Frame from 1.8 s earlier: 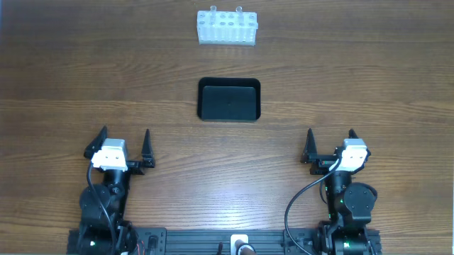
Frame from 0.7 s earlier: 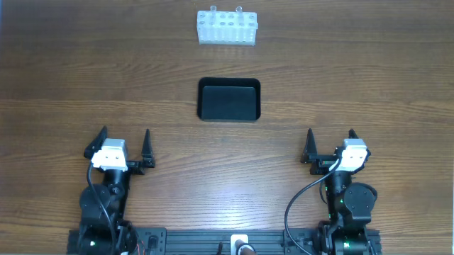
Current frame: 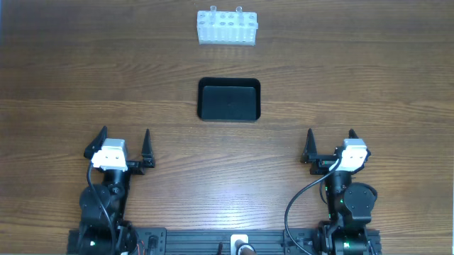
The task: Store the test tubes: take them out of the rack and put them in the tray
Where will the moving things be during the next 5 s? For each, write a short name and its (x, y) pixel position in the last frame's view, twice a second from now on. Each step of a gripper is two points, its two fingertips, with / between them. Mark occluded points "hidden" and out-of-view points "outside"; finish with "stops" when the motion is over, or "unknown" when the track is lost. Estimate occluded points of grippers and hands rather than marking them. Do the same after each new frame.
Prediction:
robot's left gripper: (107, 127)/(146, 130) (107, 127)/(146, 130) (102, 121)/(143, 123) (108, 51)/(151, 56) (166, 14)/(204, 16) (181, 9)/(216, 7) (191, 14)/(224, 11) (195, 16)/(228, 14) (199, 15)/(230, 15) (203, 17)/(226, 17) (207, 18)/(223, 17)

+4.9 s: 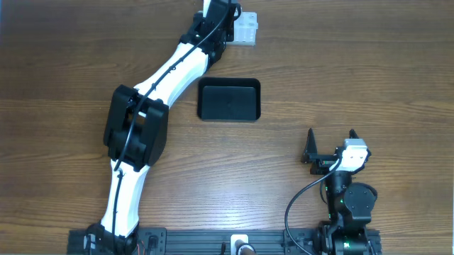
robot's left gripper: (206, 18)/(224, 17) (210, 18)/(220, 17) (211, 18)/(217, 17) (210, 15)/(216, 15) (210, 13)/(217, 13) (211, 16)/(217, 16) (211, 16)/(215, 16) (212, 15)/(215, 14) outside outside (199, 63)/(203, 61)

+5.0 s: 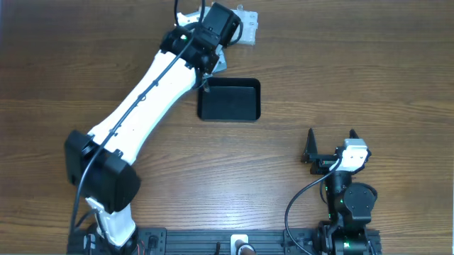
clear test tube: (206, 76) (211, 87) (213, 93) (212, 98) (211, 103) stops
robot's left gripper: (199, 63)/(203, 61) (208, 77)/(211, 76) (209, 81)/(213, 81) (208, 82)/(214, 82) (206, 73)/(215, 72) outside outside outside outside (211, 1)/(220, 1) (214, 0)/(217, 0)

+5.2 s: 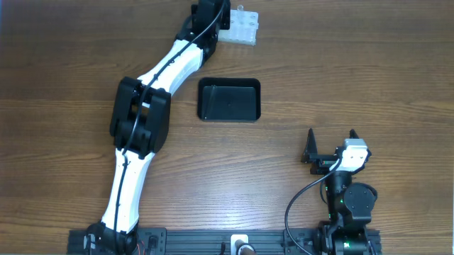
clear test tube: hidden hidden (212, 67) (218, 81) (220, 92) (220, 93) (220, 91) (221, 92) (222, 98) (223, 101) (222, 103)
robot's left gripper: (213, 1)/(217, 2) outside (205, 38)/(209, 37) (216, 65)/(220, 65) (218, 73)/(221, 72) (218, 77)/(222, 77) (218, 77)/(222, 77) (219, 73)/(222, 73) (221, 82)/(225, 82) (222, 83)/(226, 83) (222, 88)/(225, 88)

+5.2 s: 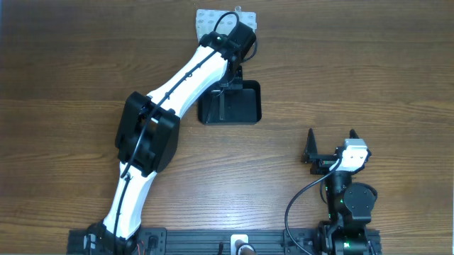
robot's left gripper: (221, 89)/(225, 89) (217, 89)/(229, 88) (180, 29)/(209, 26) outside/(61, 9) (75, 112)/(122, 112) (95, 123)/(137, 125) stops
robot's right gripper: (312, 130)/(350, 131) (312, 130)/(350, 131) (312, 130)/(350, 131) (312, 130)/(350, 131) (312, 130)/(350, 131) (312, 130)/(350, 131) (312, 130)/(350, 131) (317, 116)/(358, 117) (289, 43)/(327, 38) (220, 33)/(255, 25) (216, 14)/(249, 12)

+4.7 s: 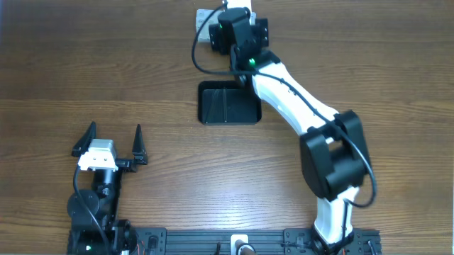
robot's right gripper: (220, 25)/(254, 21) (219, 11)/(252, 10) (230, 14)/(258, 14) (235, 15)/(252, 15) (237, 17)/(246, 16) (238, 17)/(244, 17) (239, 17)/(243, 17) (238, 16)/(241, 16) outside (232, 42)/(233, 42) (233, 81)/(234, 81)

